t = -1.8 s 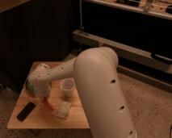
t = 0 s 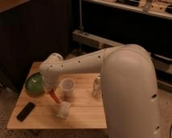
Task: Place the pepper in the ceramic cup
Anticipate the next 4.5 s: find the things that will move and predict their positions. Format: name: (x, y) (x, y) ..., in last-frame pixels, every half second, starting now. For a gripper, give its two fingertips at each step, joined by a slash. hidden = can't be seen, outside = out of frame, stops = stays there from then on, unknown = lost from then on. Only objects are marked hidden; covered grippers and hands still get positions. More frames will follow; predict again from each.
red pepper: (55, 97) (58, 97) (59, 97) (58, 92) (57, 86) (58, 82) (59, 80) (60, 79) (62, 80) (64, 81)
robot's right gripper: (48, 91)/(50, 90) (51, 92)/(53, 91) (53, 91)/(55, 90) (51, 86)/(53, 85) (52, 80)/(54, 79) (52, 76)/(54, 75) (54, 74)/(56, 74) (55, 74)/(57, 73) (58, 75)/(60, 74) (58, 75)/(62, 74)

